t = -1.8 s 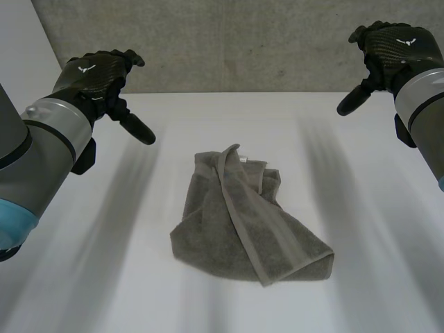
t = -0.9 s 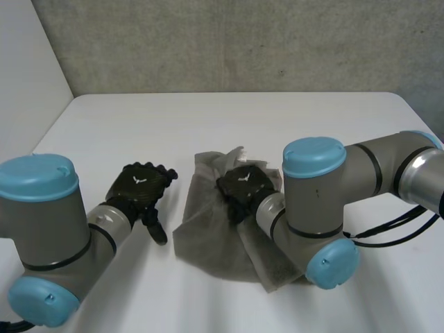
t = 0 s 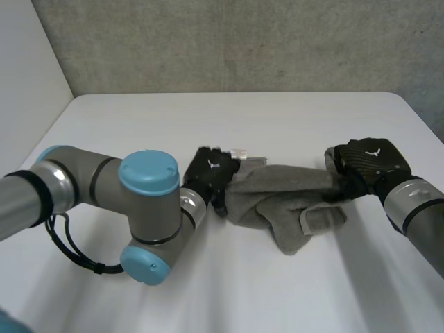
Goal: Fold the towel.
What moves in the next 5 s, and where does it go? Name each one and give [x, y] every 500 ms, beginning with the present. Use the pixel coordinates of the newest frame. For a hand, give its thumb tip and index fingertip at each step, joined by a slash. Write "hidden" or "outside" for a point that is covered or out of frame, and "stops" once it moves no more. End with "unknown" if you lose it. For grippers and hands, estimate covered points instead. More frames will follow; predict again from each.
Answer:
gray towel: [274, 194] [249, 198] [223, 202] [214, 213] [220, 227] [215, 229] [213, 230] [210, 230] [223, 240] [222, 241] [216, 241]
left robot hand: [222, 212]/[237, 165] [197, 228]/[212, 181] [172, 244]/[187, 197] [166, 261]/[184, 200] [175, 253]/[195, 181] [167, 228]/[182, 171] [159, 228]/[174, 183] [151, 228]/[166, 194] [144, 226]/[158, 194] [135, 229]/[145, 201] [118, 220]/[123, 196]
right robot hand: [341, 195]/[338, 173] [324, 207]/[311, 182] [307, 219]/[285, 191] [311, 219]/[280, 178] [316, 197]/[286, 149] [290, 180]/[269, 147] [279, 178]/[261, 152] [268, 176]/[253, 157] [323, 205]/[305, 184] [305, 199]/[275, 147] [278, 199]/[258, 172]

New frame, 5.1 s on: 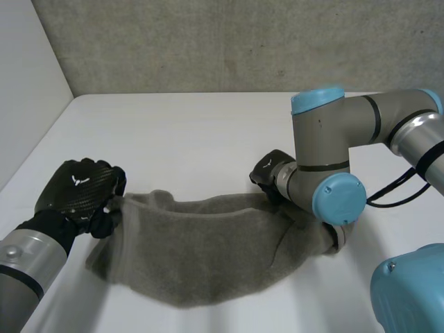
gray towel: [215, 241] [156, 38] [222, 125] [208, 171] [205, 178] [205, 179] [205, 179] [212, 173] [244, 104] [271, 119] [304, 119]
left robot hand: [114, 218]/[119, 195] outside [84, 112]/[80, 99] [63, 165]/[58, 155] [72, 175]/[68, 165] [75, 178]/[71, 167] [77, 178]/[73, 168] [78, 178]/[74, 167] outside [156, 151]/[153, 114] [196, 178]/[196, 133]
right robot hand: [273, 200]/[255, 180] outside [300, 92]/[283, 68] [316, 165]/[294, 142] [294, 204]/[265, 155] [286, 228]/[260, 182] [281, 248]/[262, 214] [355, 177]/[340, 148] outside [319, 106]/[304, 80] outside

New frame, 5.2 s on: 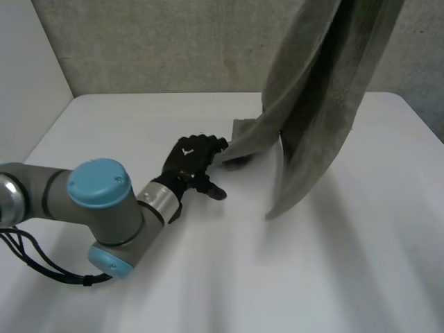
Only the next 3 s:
gray towel: [319, 101] [326, 146] [281, 109] [236, 73] [221, 101] [219, 150] [239, 189]
left robot hand: [223, 196]/[225, 146] [217, 185]/[217, 173] outside outside [110, 81]/[108, 69] [98, 151]/[95, 142] [119, 155]/[119, 143]
right robot hand: outside outside outside outside [317, 77]/[300, 45] [354, 153]/[335, 127] [384, 164]/[366, 141]

